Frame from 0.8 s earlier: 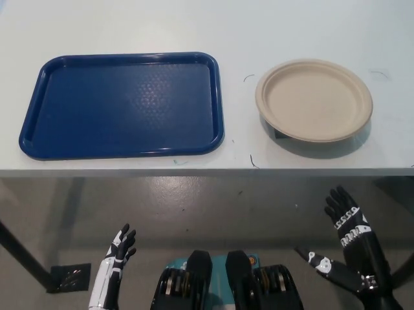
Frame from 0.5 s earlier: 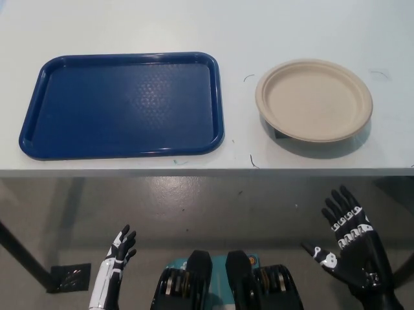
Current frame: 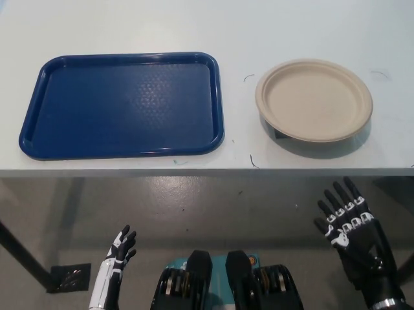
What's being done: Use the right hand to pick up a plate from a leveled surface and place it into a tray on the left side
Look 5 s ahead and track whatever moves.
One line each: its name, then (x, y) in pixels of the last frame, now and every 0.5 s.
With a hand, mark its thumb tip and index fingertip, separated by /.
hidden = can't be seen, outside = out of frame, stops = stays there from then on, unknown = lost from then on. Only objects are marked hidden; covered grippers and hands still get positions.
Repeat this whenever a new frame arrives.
beige paper plate: (314, 101) (314, 101) (314, 101) (314, 101) (313, 99) (312, 97) (313, 97) (316, 92) (321, 84) (315, 79) (293, 40)
left robot hand: (122, 243)/(128, 225) (123, 243)/(128, 224) (123, 240)/(129, 221) (123, 240)/(129, 219) (123, 240)/(129, 219) (123, 240)/(129, 218) (124, 239)/(130, 217) (125, 238)/(131, 216) stops
right robot hand: (316, 220)/(345, 177) (331, 191)/(344, 159) (343, 166)/(338, 145) (343, 164)/(334, 149) (342, 155)/(332, 143) (335, 148)/(325, 140) (326, 139)/(316, 136) (326, 126)/(320, 130) (336, 115)/(334, 128) (333, 112)/(331, 122) (308, 71)/(308, 85)

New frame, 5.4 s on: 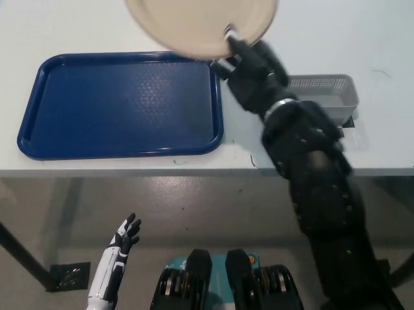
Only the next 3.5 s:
beige paper plate: (201, 6) (122, 60) (105, 83) (108, 88) stops
left robot hand: (127, 236)/(134, 213) (130, 237)/(137, 214) (135, 238)/(142, 215) (137, 240)/(145, 216) stops
right robot hand: (229, 28)/(237, 43) (148, 79)/(161, 81) (115, 83)/(135, 71) (117, 47)/(150, 26) (192, 74)/(223, 42) (278, 167)/(312, 129) (315, 251)/(354, 207) (315, 265)/(355, 223)

